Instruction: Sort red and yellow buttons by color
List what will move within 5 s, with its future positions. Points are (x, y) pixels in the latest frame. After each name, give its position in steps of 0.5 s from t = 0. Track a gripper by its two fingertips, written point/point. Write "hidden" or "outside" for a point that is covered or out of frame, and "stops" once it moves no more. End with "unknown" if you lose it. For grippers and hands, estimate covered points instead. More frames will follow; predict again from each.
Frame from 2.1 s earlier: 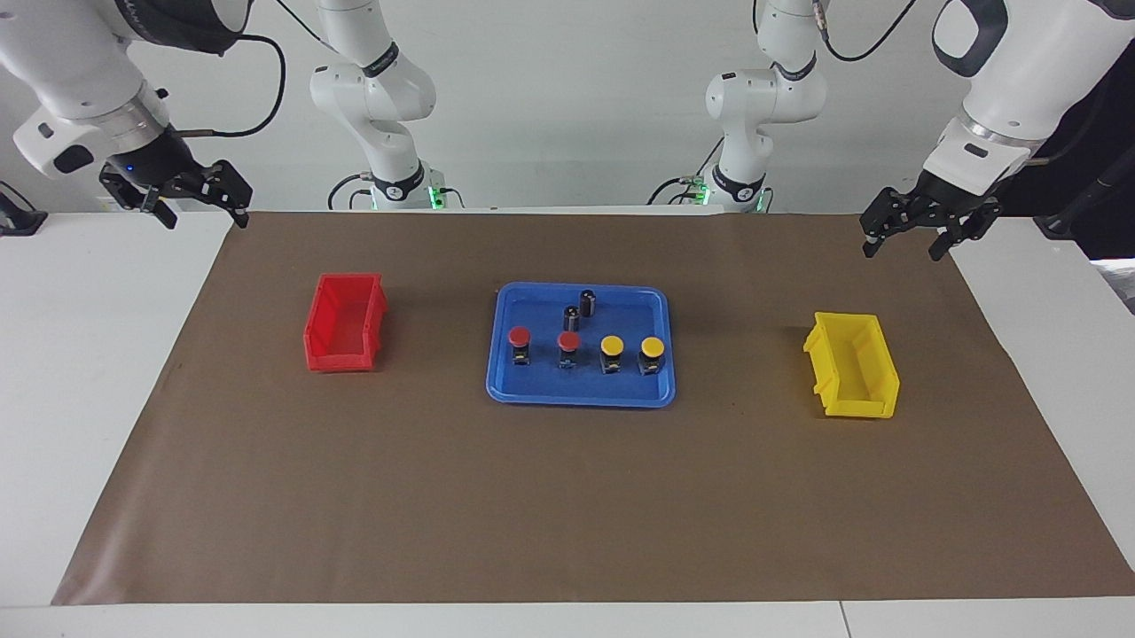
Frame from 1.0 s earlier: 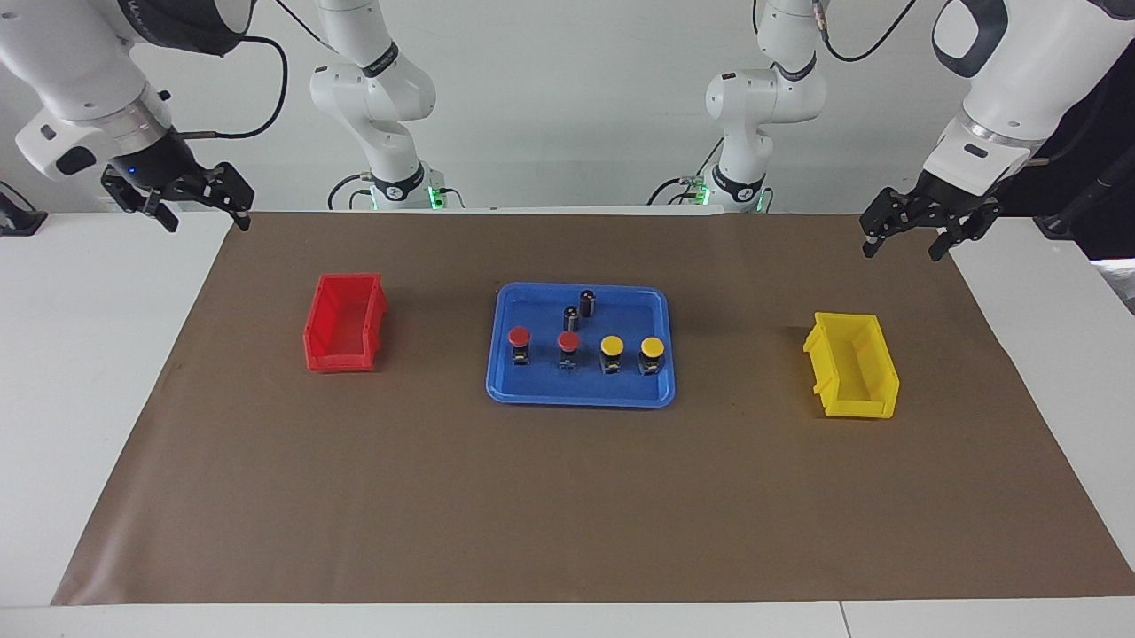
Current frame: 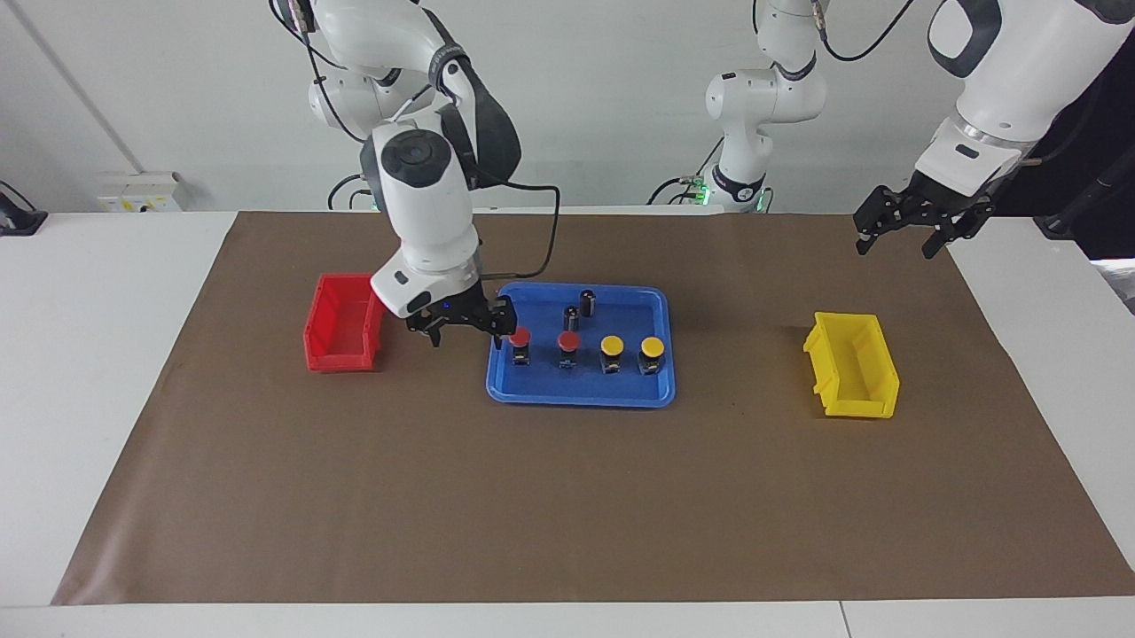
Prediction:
red push button: (520, 346) (520, 346) (520, 346) (520, 346) (520, 345) (520, 340) (443, 304) (347, 276) (332, 284) (340, 298) (349, 302)
robot's left gripper: (865, 250)/(927, 253) (865, 250)/(927, 253) (865, 250)/(926, 253) (865, 250)/(926, 253) (870, 251)/(931, 253) (879, 252)/(940, 253) (859, 269)/(919, 267) (718, 325)/(774, 323) (640, 355)/(687, 354) (633, 345)/(673, 345) (637, 346)/(670, 346)
robot's right gripper: (431, 340)/(488, 343) (479, 353)/(530, 355) (492, 349)/(538, 349) (497, 345)/(535, 345) (502, 341)/(534, 341) (509, 343)/(530, 343) (452, 302)/(476, 301) (315, 261)/(339, 258) (318, 279)/(340, 276) (327, 295)/(348, 291) (337, 302)/(357, 298)

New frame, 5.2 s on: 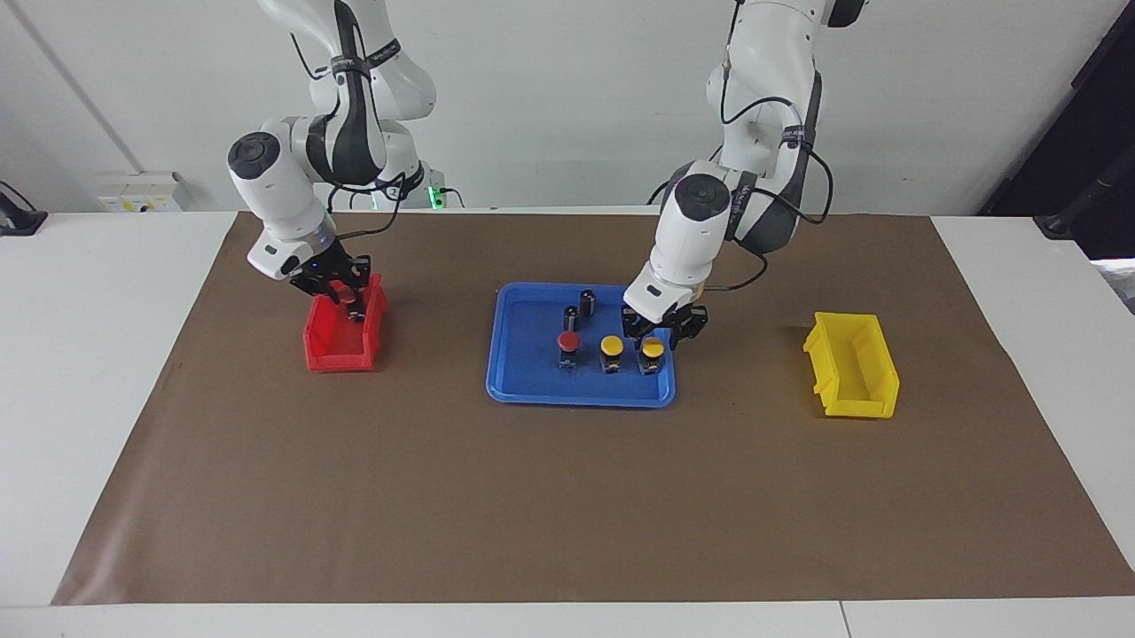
red push button: (567, 349) (567, 349) (567, 349) (567, 349) (567, 349) (567, 349) (567, 349) (567, 349) (567, 348) (541, 341) (437, 317)
yellow push button: (651, 354) (651, 354) (663, 333) (757, 340) (855, 350) (860, 349) (853, 349) stops
robot's left gripper: (637, 348)/(669, 348) (642, 350)/(663, 350) (652, 326)/(674, 326) (769, 337)/(792, 337) (860, 340)/(884, 342) (864, 340)/(887, 343) (848, 340)/(869, 343) (841, 340)/(872, 343) (843, 337)/(893, 342) (856, 335)/(912, 339) (675, 336)/(728, 338)
robot's right gripper: (339, 302)/(359, 298) (339, 301)/(359, 298) (334, 302)/(360, 298) (331, 298)/(364, 292) (450, 316)/(491, 315) (551, 343)/(589, 343) (552, 356)/(587, 356) (550, 354)/(582, 355) (557, 348)/(587, 349) (548, 346)/(569, 347) (439, 309)/(463, 309)

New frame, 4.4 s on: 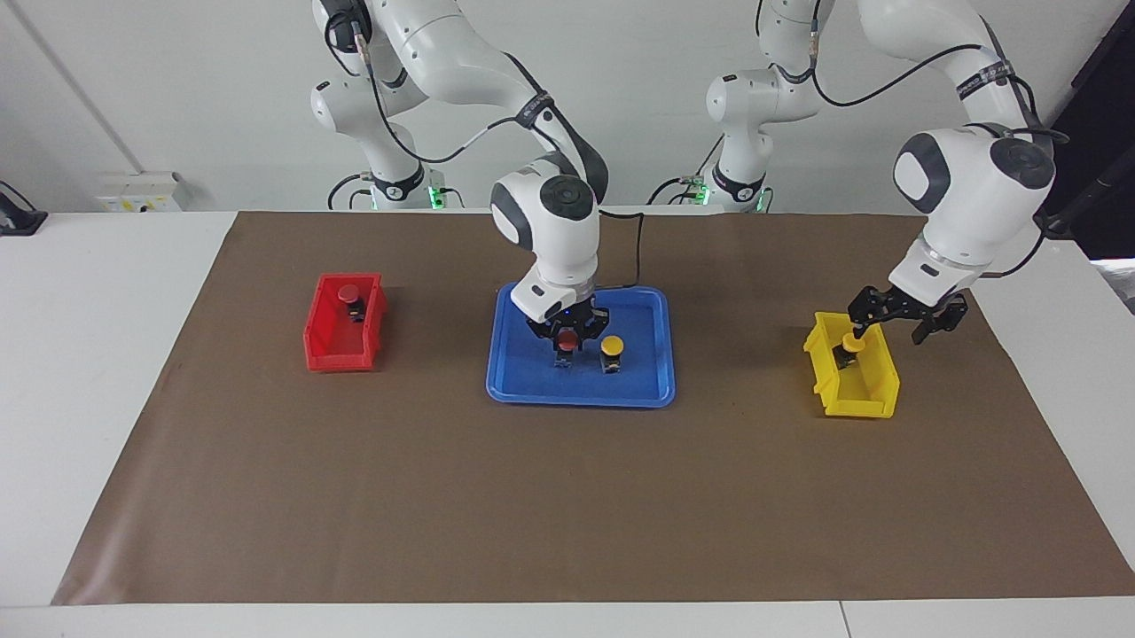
red push button: (566, 347) (462, 323) (386, 309) (358, 315) (336, 322) (341, 325) stops
yellow push button: (612, 354) (612, 354) (611, 354) (610, 354) (611, 352) (717, 361) (857, 385) stops
robot's left gripper: (860, 337)/(915, 341) (715, 334)/(769, 335) (602, 338)/(652, 340) (588, 351)/(632, 351) (594, 353)/(615, 352) (691, 354)/(714, 352) (877, 386)/(901, 383) (871, 386)/(894, 384) (854, 383)/(876, 382) stops
robot's right gripper: (557, 348)/(578, 349) (464, 318)/(489, 318) (352, 305)/(376, 302) (311, 314)/(334, 311) (326, 318)/(348, 314) (331, 325)/(352, 321) (333, 325)/(354, 322) (333, 326)/(356, 322) (318, 322)/(354, 315) (279, 292)/(336, 286) (233, 256)/(295, 254)

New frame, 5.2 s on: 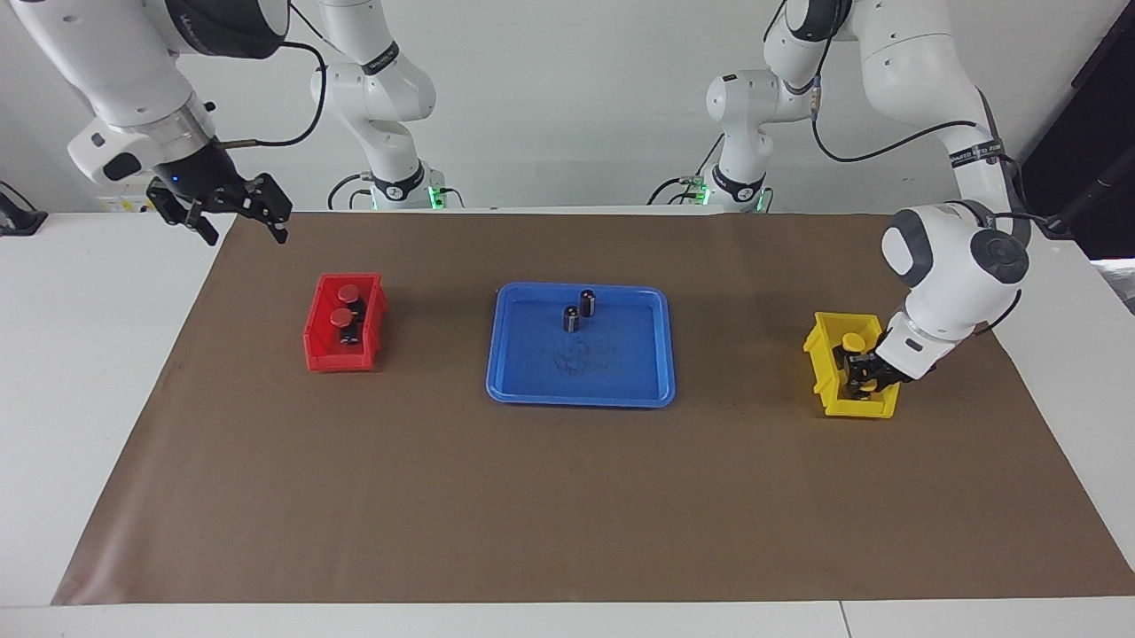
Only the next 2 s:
robot's left gripper: (855, 390)/(876, 390) (848, 389)/(877, 389) (850, 384)/(881, 384) (865, 371)/(907, 371) (875, 344)/(933, 345)
robot's right gripper: (214, 240)/(279, 238) (192, 229)/(259, 231) stops

